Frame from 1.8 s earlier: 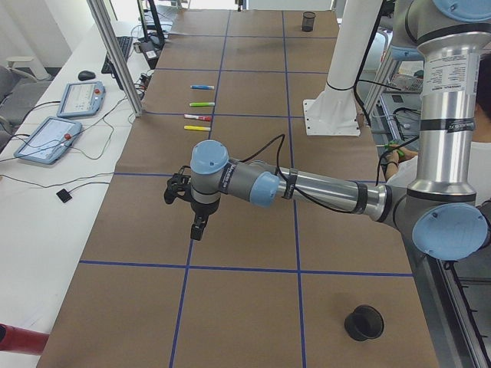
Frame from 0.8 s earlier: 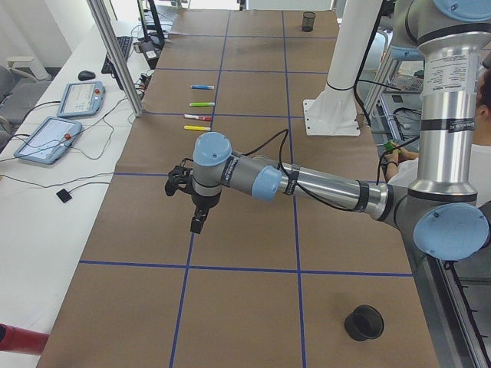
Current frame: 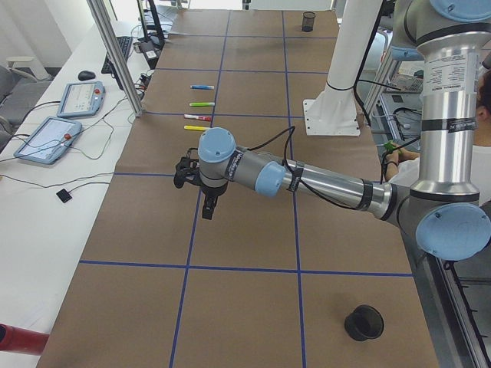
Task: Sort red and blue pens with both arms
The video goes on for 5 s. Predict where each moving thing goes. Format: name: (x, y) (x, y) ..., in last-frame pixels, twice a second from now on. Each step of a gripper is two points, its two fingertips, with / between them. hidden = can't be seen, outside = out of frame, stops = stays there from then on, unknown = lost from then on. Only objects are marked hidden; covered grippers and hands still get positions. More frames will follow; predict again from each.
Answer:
robot's left gripper: (209, 216)/(216, 191) (211, 209)/(219, 186) (210, 193)/(218, 171) (211, 158)/(220, 141) (207, 132)/(217, 119) (198, 120)/(206, 108) (190, 116)/(198, 107) (186, 118)/(193, 110) (189, 120)/(195, 112) (190, 120)/(194, 115) (191, 120)/(194, 116)

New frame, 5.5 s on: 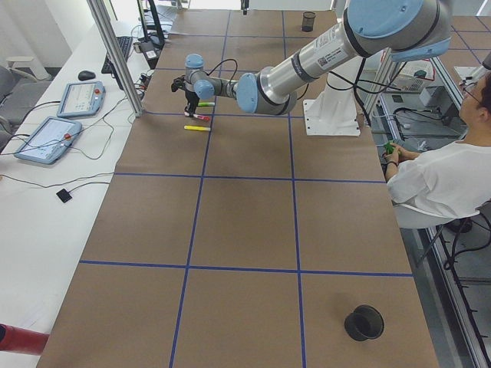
red and white marker pen: (197, 117) (198, 120) (200, 127) (201, 164) (212, 203) (235, 241) (278, 276) (320, 303) (344, 306) (353, 314) (357, 317)
robot's left gripper: (191, 117)/(193, 115) (189, 108)/(190, 106) (194, 127)/(194, 124) (194, 166)/(194, 163) (195, 207)/(196, 203) (224, 245)/(224, 240) (271, 280)/(271, 275) (312, 308)/(311, 302) (340, 311)/(338, 305) (348, 318)/(346, 312) (354, 323)/(352, 317)
robot's right gripper: (247, 16)/(244, 11) (246, 16)/(244, 11) (245, 17)/(243, 11) (244, 18)/(242, 12) (243, 18)/(240, 13) (234, 23)/(233, 17) (229, 33)/(229, 26) stops

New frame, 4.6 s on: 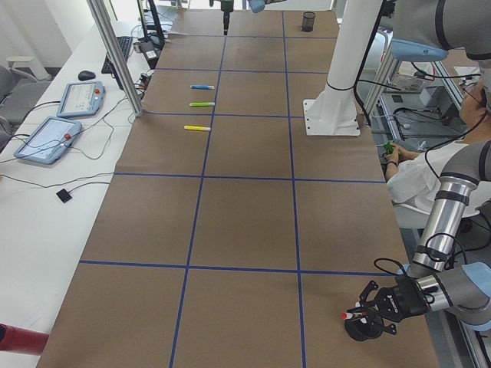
red and white marker pen: (354, 315) (358, 317) (361, 320) stops
robot's left gripper: (349, 319)/(347, 313) (355, 323)/(352, 317) (358, 324)/(355, 318) (360, 326)/(358, 320) (362, 327)/(359, 320) (370, 337)/(356, 306) (341, 343)/(331, 308) (284, 338)/(277, 299) (200, 275)/(200, 241) (178, 232)/(180, 203) (178, 223)/(180, 196)
robot's right gripper: (227, 37)/(228, 30) (227, 37)/(228, 30) (227, 37)/(228, 30) (227, 37)/(228, 30) (227, 37)/(228, 30) (227, 37)/(228, 30) (227, 37)/(227, 30) (226, 39)/(227, 32) (221, 51)/(224, 44) (207, 72)/(211, 64) (198, 87)/(202, 80)

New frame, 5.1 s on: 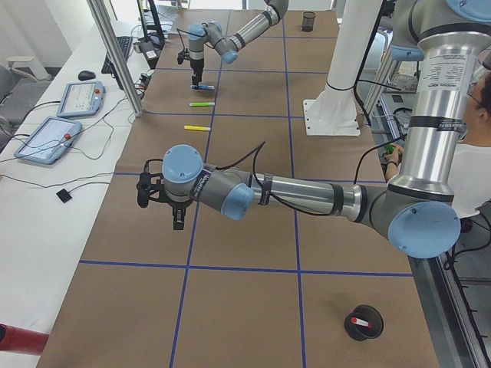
blue marker pen: (203, 87) (202, 87) (202, 87) (202, 79) (206, 61) (227, 34) (242, 15) hidden hidden hidden (303, 2)
robot's left gripper: (178, 223)/(179, 195) (179, 223)/(180, 196) (179, 223)/(181, 195) (178, 222)/(180, 194) (177, 219)/(179, 192) (176, 214)/(179, 188) (173, 213)/(176, 188) stops
robot's right gripper: (198, 90)/(201, 83) (198, 92)/(200, 87) (198, 90)/(199, 89) (194, 84)/(195, 83) (201, 64)/(201, 63) (223, 34)/(224, 33) (245, 9)/(246, 8) outside outside outside outside

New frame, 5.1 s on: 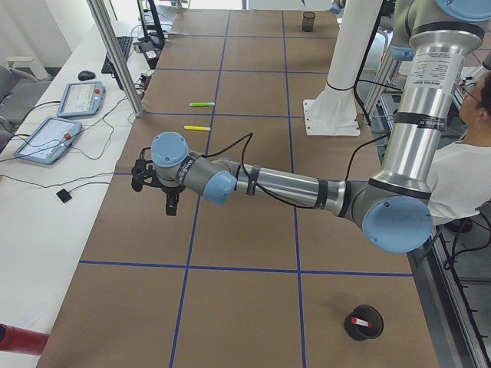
blue marker pen: (303, 2) (304, 3) (305, 7) (306, 11) (307, 15) (308, 19) stops
robot's left gripper: (173, 210)/(176, 184) (173, 210)/(176, 184) (174, 209)/(177, 183) (173, 207)/(177, 182) (173, 206)/(177, 181) (173, 205)/(177, 179) (174, 202)/(178, 176) (175, 203)/(178, 177) (174, 210)/(179, 185) (176, 222)/(184, 198) (179, 237)/(189, 213)
robot's right gripper: outside outside (304, 1)/(304, 0) (306, 4)/(306, 3) (307, 6)/(308, 6) (308, 8)/(309, 7) (306, 7)/(307, 3) outside (259, 1)/outside (246, 14)/(247, 10) (251, 13)/(250, 7)

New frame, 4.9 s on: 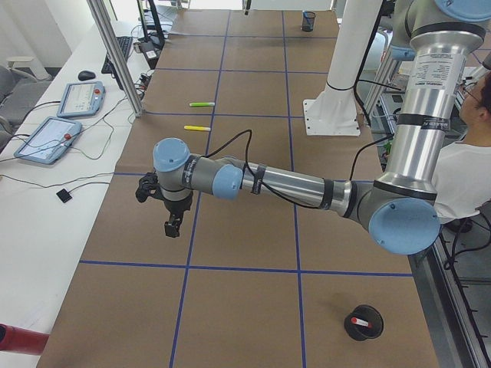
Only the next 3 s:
robot's left gripper: (176, 235)/(187, 211) (187, 242)/(196, 217) (192, 242)/(200, 217) (193, 240)/(201, 215) (196, 239)/(203, 213) stops
robot's right gripper: (249, 16)/(248, 10) (254, 9)/(252, 3) stops

